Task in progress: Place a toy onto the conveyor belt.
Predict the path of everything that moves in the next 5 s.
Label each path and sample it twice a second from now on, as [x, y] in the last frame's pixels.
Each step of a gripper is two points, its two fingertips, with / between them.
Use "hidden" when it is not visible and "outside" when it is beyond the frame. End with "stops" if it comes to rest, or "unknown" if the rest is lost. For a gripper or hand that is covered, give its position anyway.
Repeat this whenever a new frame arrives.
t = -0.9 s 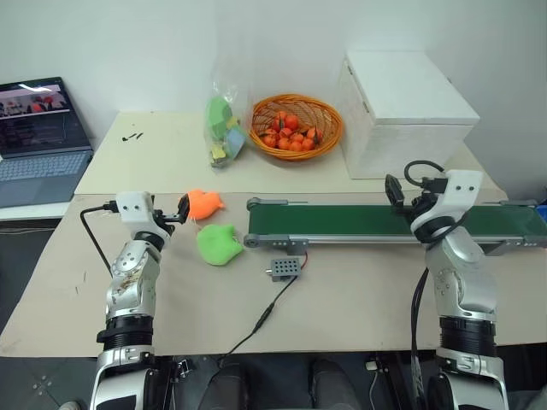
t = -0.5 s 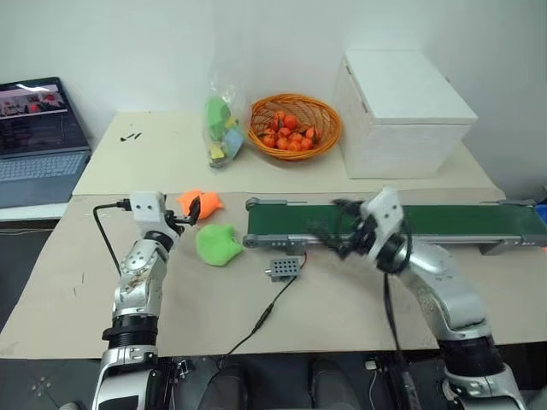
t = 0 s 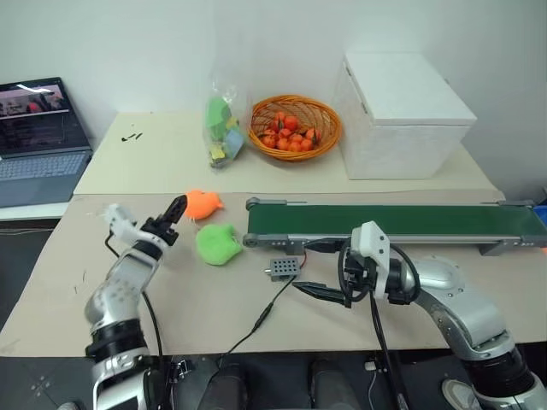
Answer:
green plush toy: [219, 244] [222, 243] [223, 243] [226, 243] [229, 242] [230, 241] [210, 206] [254, 207] [270, 208] [273, 214] [288, 214]
left gripper: [185, 195]/[185, 202] [204, 257]/[201, 279] [218, 218]/[215, 242] [223, 223]/[217, 245] [227, 229]/[220, 249] [227, 239]/[222, 250] [209, 210]/[204, 216] [248, 206]/[244, 215] [263, 207]/[258, 217] [263, 212]/[259, 225] [259, 206]/[257, 231]
right gripper: [291, 284]/[303, 245] [303, 277]/[316, 243] [306, 271]/[320, 237] [305, 267]/[320, 234] [304, 263]/[320, 230] [303, 260]/[321, 228] [303, 260]/[321, 228] [307, 260]/[320, 226] [314, 249]/[326, 211] [316, 243]/[333, 208] [316, 244]/[332, 210]

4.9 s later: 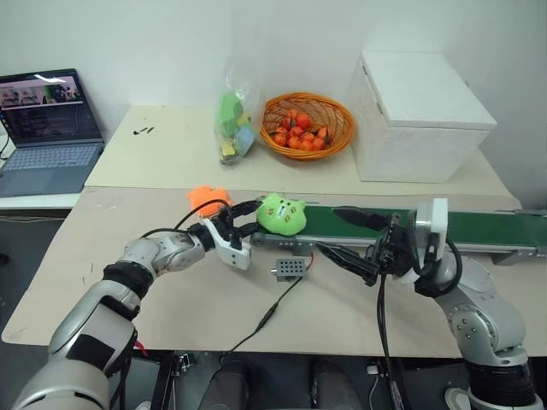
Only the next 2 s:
green plush toy: [281, 214] [316, 214] [354, 214] [399, 215] [435, 215]
left gripper: [262, 202]/[259, 225] [245, 226]/[249, 251] [238, 235]/[247, 259] [247, 222]/[256, 248] [253, 216]/[263, 244]

